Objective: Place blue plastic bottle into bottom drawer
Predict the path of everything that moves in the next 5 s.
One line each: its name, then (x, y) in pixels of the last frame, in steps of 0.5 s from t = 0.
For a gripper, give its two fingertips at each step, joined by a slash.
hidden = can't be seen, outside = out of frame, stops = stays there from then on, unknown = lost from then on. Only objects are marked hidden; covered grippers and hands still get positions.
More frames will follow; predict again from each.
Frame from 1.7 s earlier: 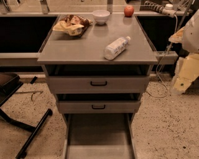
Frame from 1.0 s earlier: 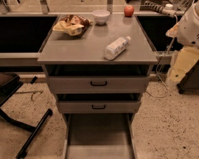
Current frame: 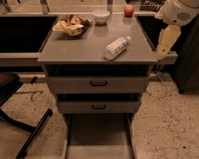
clear plastic bottle with blue label: (117, 48) (117, 48) (117, 48) (117, 48) (117, 48) (117, 48) (117, 48) (117, 48) (118, 47) (119, 45) (118, 44)
robot gripper with yellow fingers: (160, 58)/(155, 16) (153, 56)/(146, 16) (143, 56)/(135, 18) (138, 56)/(127, 21) (132, 57)/(120, 24) (126, 57)/(113, 25) (119, 57)/(105, 27) (117, 57)/(102, 30) (114, 56)/(103, 36) (110, 53)/(105, 40) (109, 49)/(104, 38)

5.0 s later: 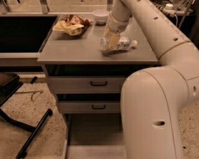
clear plastic bottle with blue label: (118, 44) (119, 41) (118, 45) (117, 51) (118, 53) (118, 68) (112, 84) (106, 95) (108, 104) (108, 113) (106, 117)
robot gripper with yellow fingers: (109, 49)/(104, 38) (109, 48)/(104, 35) (107, 52)/(102, 38) (106, 57)/(101, 43) (106, 60)/(101, 45) (105, 74)/(101, 59) (100, 89)/(97, 75) (95, 100)/(94, 88) (97, 108)/(96, 96) (98, 116)/(98, 105) (96, 119)/(97, 108)

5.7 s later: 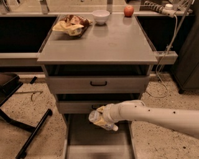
clear plastic bottle with blue label: (102, 121) (102, 124) (102, 126) (102, 128) (103, 131) (105, 134) (105, 139) (103, 142) (103, 145) stops
robot gripper with yellow fingers: (95, 124)/(95, 113) (95, 126)/(96, 115) (95, 129)/(96, 118) (96, 130)/(96, 120) (97, 133)/(97, 123) (98, 136)/(99, 126) (98, 140)/(99, 130) (97, 143)/(98, 134) (95, 146)/(97, 136) stops

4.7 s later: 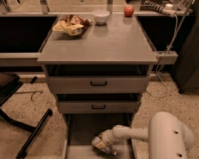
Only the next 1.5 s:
robot gripper with yellow fingers: (96, 147)/(98, 137) (96, 145)/(98, 135) (97, 149)/(100, 132) (97, 153)/(102, 128)

